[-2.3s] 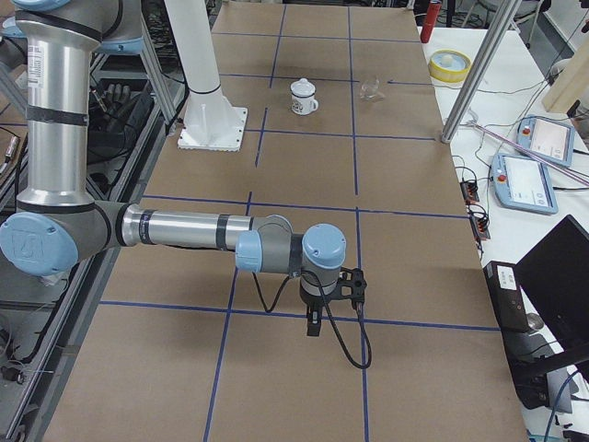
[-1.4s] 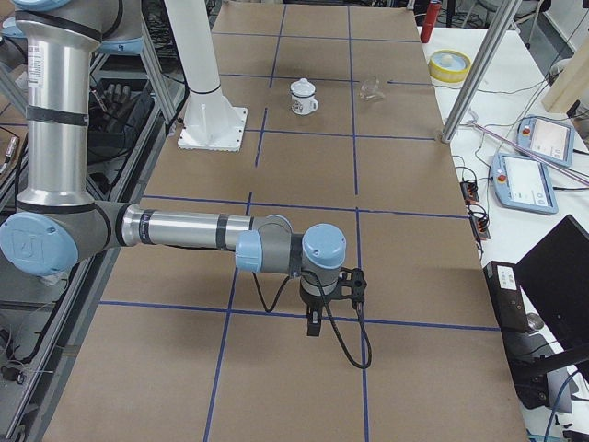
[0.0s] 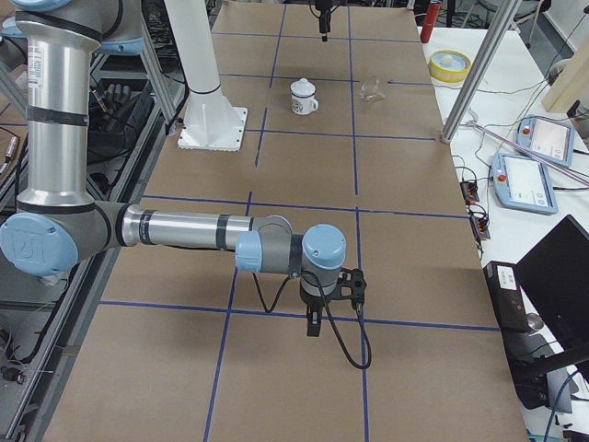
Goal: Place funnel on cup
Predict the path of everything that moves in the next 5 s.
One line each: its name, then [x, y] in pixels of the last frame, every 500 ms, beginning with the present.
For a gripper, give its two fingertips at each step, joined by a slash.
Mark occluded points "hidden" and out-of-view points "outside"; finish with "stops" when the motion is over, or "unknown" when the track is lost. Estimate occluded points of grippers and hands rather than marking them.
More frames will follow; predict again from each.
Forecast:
white cup lid with knob: [303, 87] [303, 87] [303, 87] [303, 87] [303, 87] [303, 87] [304, 85] [310, 79] [316, 72] [319, 75] [322, 81]
robot's left gripper: [327, 37]/[323, 45] [312, 59]/[310, 68] [304, 72]/[302, 81] [304, 79]/[303, 87] [303, 82]/[303, 87] [303, 83]/[303, 88] [303, 82]/[302, 86] [309, 63]/[309, 67] [316, 64]/[315, 68] [320, 72]/[319, 76] [322, 79]/[321, 83]

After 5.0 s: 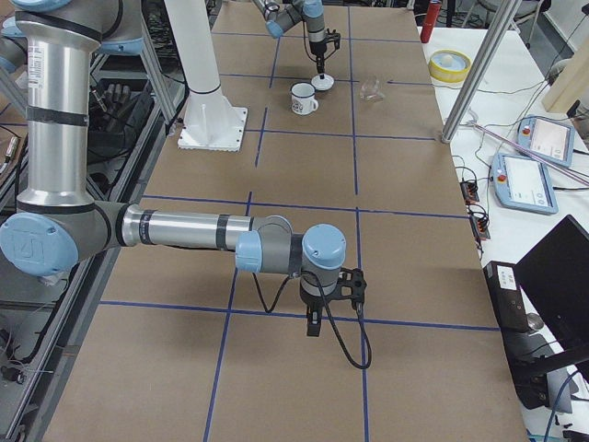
clear funnel: [371, 89] [371, 89] [371, 89] [371, 89] [371, 89] [371, 89] [368, 89] [369, 86] [366, 77] [358, 61] [340, 63]
robot's left gripper: [322, 79]/[321, 83] [322, 77]/[322, 85] [331, 69]/[332, 78] [342, 72]/[352, 77] [356, 88]/[372, 87] [360, 93]/[377, 91] [366, 93]/[376, 92] [377, 88]/[377, 88] [381, 76]/[382, 76] [361, 59]/[362, 59] [337, 58]/[337, 59]

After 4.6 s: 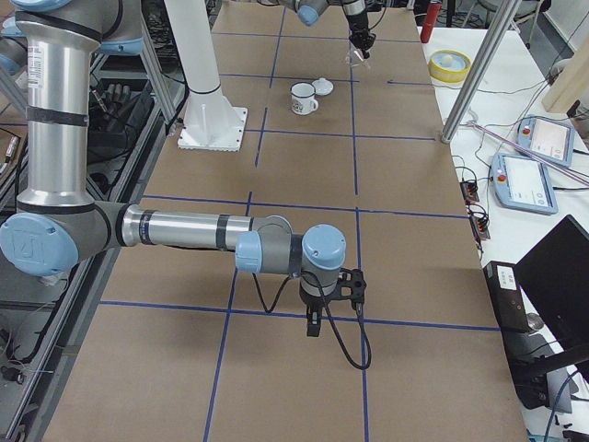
clear funnel: [356, 58] [336, 64] [315, 70] [297, 77] [298, 83] [300, 84] stops
robot's left gripper: [355, 56]/[356, 57] [330, 62]/[331, 63] [310, 76]/[310, 77] [302, 84]/[303, 85] [301, 90]/[302, 91] [301, 83]/[307, 92] [322, 64]/[326, 73] [355, 36]/[354, 45] [365, 4]/[361, 14] outside outside

